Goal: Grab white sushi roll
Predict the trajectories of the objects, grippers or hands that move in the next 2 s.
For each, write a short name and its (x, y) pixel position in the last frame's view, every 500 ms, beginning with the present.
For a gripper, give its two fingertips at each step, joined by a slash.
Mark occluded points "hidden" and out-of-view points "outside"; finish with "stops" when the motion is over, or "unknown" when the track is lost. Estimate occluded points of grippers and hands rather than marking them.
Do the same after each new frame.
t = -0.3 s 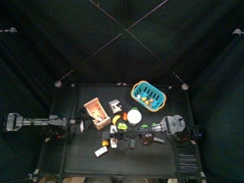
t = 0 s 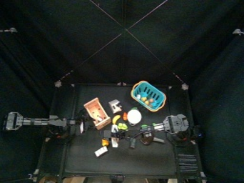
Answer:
robot's left gripper: (96, 120)/(97, 128) (98, 127)/(97, 136) (96, 136)/(96, 145) (101, 146)/(100, 154) (102, 150)/(103, 158)
robot's right gripper: (105, 140)/(105, 135) (109, 141)/(109, 137) (115, 140)/(115, 135) (122, 139)/(122, 134) (123, 139)/(123, 135)

